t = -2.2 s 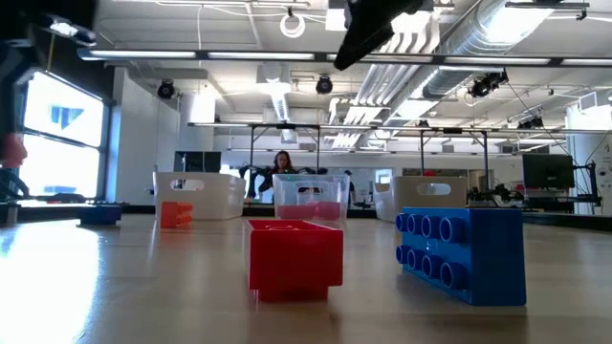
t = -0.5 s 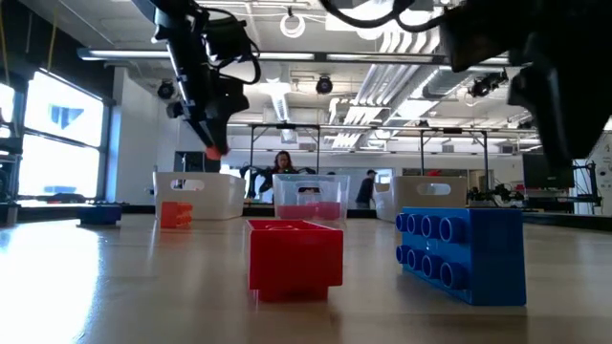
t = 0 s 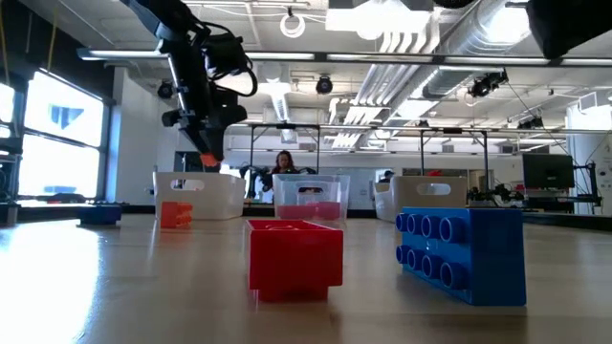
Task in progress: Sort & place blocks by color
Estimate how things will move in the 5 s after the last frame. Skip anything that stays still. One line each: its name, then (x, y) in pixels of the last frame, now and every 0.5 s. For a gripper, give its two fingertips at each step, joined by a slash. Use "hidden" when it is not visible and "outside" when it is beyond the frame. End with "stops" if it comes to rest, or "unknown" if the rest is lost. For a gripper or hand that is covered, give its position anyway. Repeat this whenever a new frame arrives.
blue block: hidden hidden hidden hidden hidden hidden (520, 145) (467, 125) (434, 122) (418, 133) (414, 153)
robot's left gripper: (211, 158)/(218, 159) (212, 159)/(220, 159) (216, 158)/(226, 158) (216, 157)/(228, 158) (217, 159)/(228, 159) (223, 158)/(232, 158) (218, 160)/(225, 160) (216, 159)/(223, 159) (218, 158)/(225, 158) (220, 155)/(225, 154) (186, 158)/(196, 159)
robot's right gripper: outside outside outside outside outside outside (537, 158)/(547, 156) (456, 126)/(463, 124) (431, 126)/(437, 124) (413, 131)/(419, 129) (405, 160)/(411, 158)

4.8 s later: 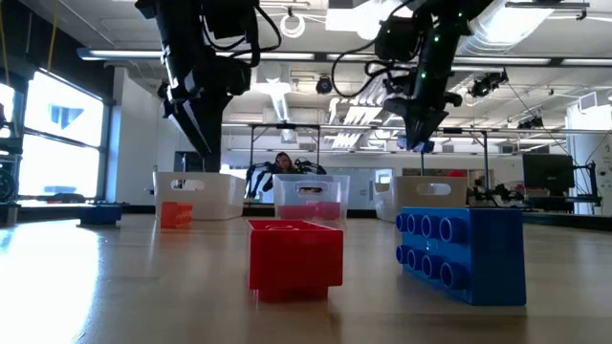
large orange block: (175, 215) (175, 215) (175, 215) (174, 215) (172, 215) (170, 215) (181, 193) (191, 171) (202, 149) (203, 156) (205, 163)
blue block: (416, 144) (411, 167) (413, 170) hidden hidden hidden hidden hidden hidden hidden hidden
robot's left gripper: (208, 157)/(217, 155) (174, 158)/(186, 160) (167, 158)/(189, 158) (162, 176)/(186, 179) (165, 202)/(189, 208) (165, 218)/(182, 225) (176, 216)/(180, 219) (191, 192)/(195, 194) (202, 154)/(208, 155) (209, 161)/(214, 162) (205, 168)/(211, 169)
robot's right gripper: (411, 147)/(417, 145) (407, 170)/(413, 168) (411, 172)/(415, 170) (409, 173)/(415, 170) (411, 174)/(418, 170) (418, 175)/(425, 172) (412, 154)/(420, 153) (401, 142)/(407, 144) (393, 126)/(394, 131) (387, 114)/(386, 121) (396, 109)/(395, 120)

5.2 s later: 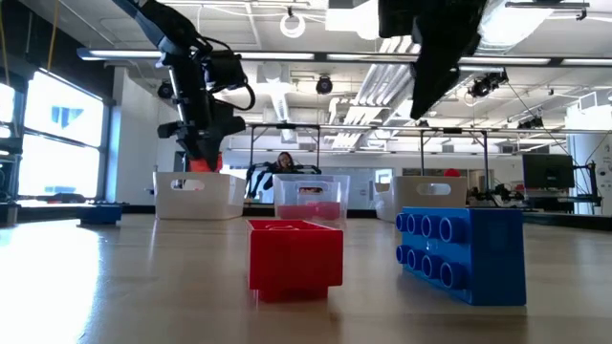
red block: hidden hidden hidden hidden hidden hidden hidden hidden hidden (597, 211) (450, 181)
robot's left gripper: (207, 169)/(214, 170) (205, 169)/(215, 170) (212, 171)/(223, 170) (228, 155)/(238, 150) (238, 132)/(246, 125) (238, 131)/(246, 124) (238, 131)/(246, 124) (240, 131)/(248, 123) (254, 125)/(263, 117) (253, 125)/(262, 119) (234, 135)/(241, 130)
robot's right gripper: (416, 104)/(414, 119) (528, 96)/(522, 115) outside outside outside outside outside outside outside outside (441, 186)/(444, 194)

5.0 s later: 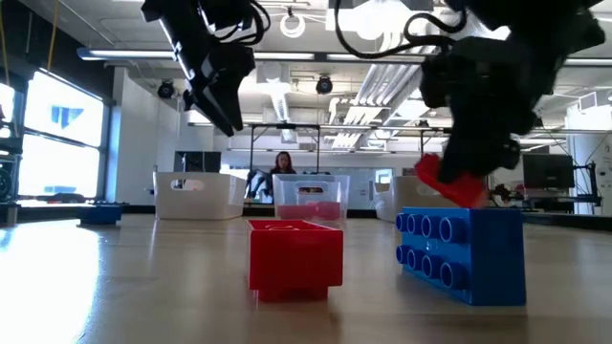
red block: (450, 181) (403, 144) (355, 107) (326, 106) (310, 128) (312, 159) (319, 170) (316, 169) (314, 165) (311, 185) (310, 199)
robot's left gripper: (234, 135)/(241, 130) (227, 138)/(232, 134) (214, 142)/(219, 139) (182, 147)/(185, 145) (176, 143)/(176, 142) (155, 151)/(152, 154) (125, 173)/(114, 179) (100, 187)/(79, 191) (108, 189)/(83, 191) stops
robot's right gripper: (441, 186)/(444, 194) (356, 146)/(361, 154) (330, 107)/(335, 113) (329, 75)/(334, 80) (304, 126)/(310, 128) (305, 162)/(312, 163) (311, 171)/(320, 172) (308, 170)/(321, 172) (304, 166)/(319, 169) stops

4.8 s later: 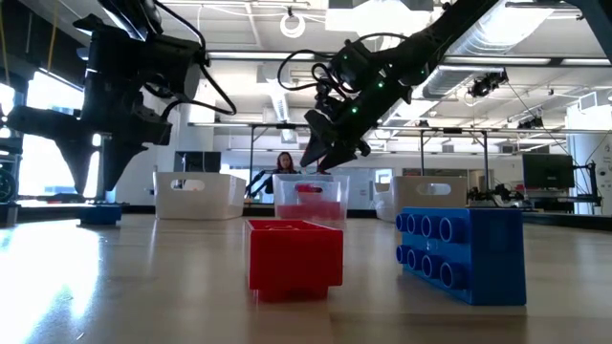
blue block: (99, 215) (99, 215) (99, 215) (100, 215) (101, 215) (100, 215) (110, 203) (202, 141) (279, 83) (294, 46) (301, 29)
robot's left gripper: (108, 189)/(83, 191) (106, 190)/(81, 192) (115, 191)/(89, 193) (119, 192)/(92, 194) (114, 204)/(87, 206) (113, 215)/(89, 218) (111, 216)/(98, 218) (198, 184)/(190, 186) (290, 69)/(289, 67) (302, 28)/(302, 25) (305, 15)/(305, 11)
robot's right gripper: (302, 164)/(318, 169) (299, 153)/(316, 157) (297, 138)/(312, 142) (297, 138)/(313, 142) (297, 138)/(313, 142) (308, 135)/(323, 139) (329, 118)/(341, 123) (341, 91)/(347, 100) (342, 78)/(337, 86) (313, 51)/(308, 59) (298, 29)/(293, 37)

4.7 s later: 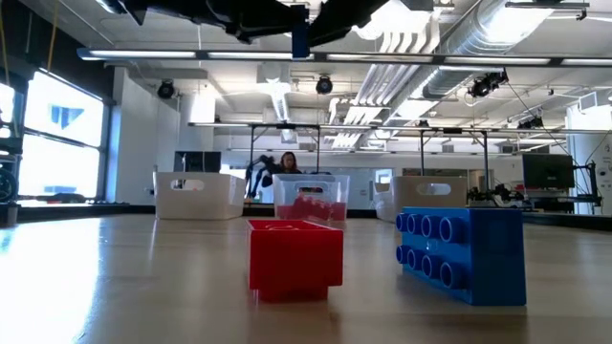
blue block: (300, 32) (302, 27) (313, 38) (343, 80) (379, 129) (405, 156) (419, 178) hidden hidden hidden hidden
robot's left gripper: (303, 23)/(304, 20) (305, 12)/(306, 8) (304, 18)/(307, 13) (293, 42)/(300, 40) (290, 55)/(296, 54) (289, 59)/(295, 58) (289, 59)/(295, 58) (289, 59)/(295, 58) (288, 61)/(294, 61) (288, 62)/(293, 62) (286, 67)/(291, 66)
robot's right gripper: (306, 38)/(299, 47) (297, 31)/(294, 36) (303, 40)/(302, 45) (340, 89)/(341, 92) (380, 141)/(384, 138) (403, 165)/(409, 164) (418, 189)/(425, 190) (410, 185)/(423, 186) (402, 174)/(416, 175) (419, 171)/(430, 171) (455, 170)/(460, 163)

